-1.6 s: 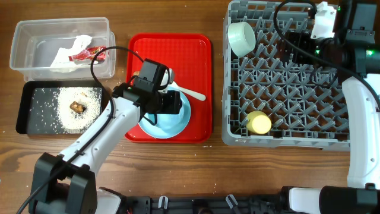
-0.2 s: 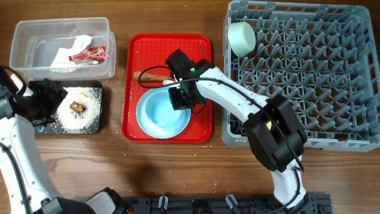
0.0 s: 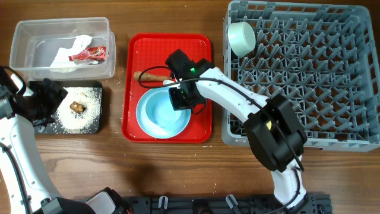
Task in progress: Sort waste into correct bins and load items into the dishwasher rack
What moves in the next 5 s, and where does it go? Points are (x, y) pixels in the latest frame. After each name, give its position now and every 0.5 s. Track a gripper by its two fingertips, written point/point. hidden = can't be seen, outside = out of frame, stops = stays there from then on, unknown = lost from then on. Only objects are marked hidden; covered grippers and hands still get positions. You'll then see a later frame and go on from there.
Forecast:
light blue bowl: (165, 108) hidden hidden (272, 52) (267, 53) (256, 63) (248, 72) hidden hidden (244, 75) (244, 75)
robot's left gripper: (49, 113)/(65, 91) (49, 114)/(65, 91) (49, 114)/(65, 91) (49, 114)/(65, 91) (49, 114)/(65, 91) (49, 114)/(65, 90) (48, 114)/(65, 89) (48, 114)/(66, 89) (52, 110)/(69, 89) (128, 70)/(145, 58) (143, 80)/(152, 69)
robot's right gripper: (180, 106)/(180, 106) (284, 49)/(284, 49) (286, 56)/(286, 56) (281, 51)/(281, 51) (273, 51)/(274, 51) (262, 68)/(265, 66) (237, 83)/(258, 64) (189, 58)/(219, 42) (156, 57)/(181, 41) (222, 41)/(251, 39) (227, 49)/(256, 46)

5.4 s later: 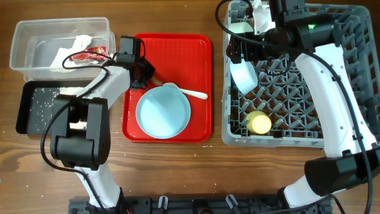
light blue plate: (163, 112) (163, 113) (163, 113) (163, 114) (163, 114) (165, 104) (168, 83) (235, 42) (273, 41) (276, 49) (277, 49)
brown carrot: (149, 77) (129, 83) (86, 99) (71, 113) stops
robot's left gripper: (146, 76)/(149, 73) (142, 64)/(145, 61) (52, 94)/(55, 90) (64, 115)/(67, 109) (49, 106)/(61, 90) (46, 91)/(67, 65) stops
robot's right gripper: (227, 53)/(256, 49) (228, 53)/(256, 49) (224, 52)/(252, 49) (175, 79)/(200, 71) (180, 95)/(200, 92) (181, 107)/(192, 105) (188, 101)/(188, 101) (291, 22)/(291, 22) (306, 31)/(306, 31) (278, 46)/(308, 36) (241, 16)/(275, 8)

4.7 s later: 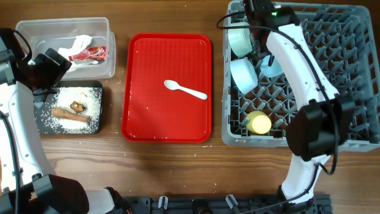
white plastic spoon: (185, 90) (185, 90) (185, 90) (184, 92) (182, 96) (210, 93) (278, 81) (280, 95) (270, 107) stops
robot's right gripper: (268, 50)/(299, 41) (214, 27)/(240, 16) (178, 86)/(189, 75) (176, 91)/(184, 81) (179, 94)/(179, 94) (192, 64)/(193, 63) (304, 63)/(305, 64) (293, 81)/(298, 94) (277, 58)/(308, 76) (254, 80)/(289, 69) (265, 95)/(301, 84)

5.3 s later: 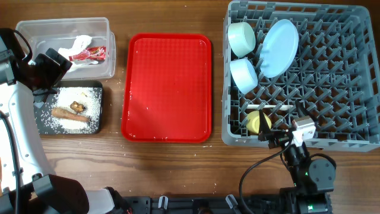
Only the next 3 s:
robot's left gripper: (48, 91)/(68, 65) (48, 91)/(68, 65) (48, 91)/(68, 65) (47, 72)/(75, 50) (82, 107)/(110, 101) (94, 115)/(123, 112) (94, 115)/(123, 112)

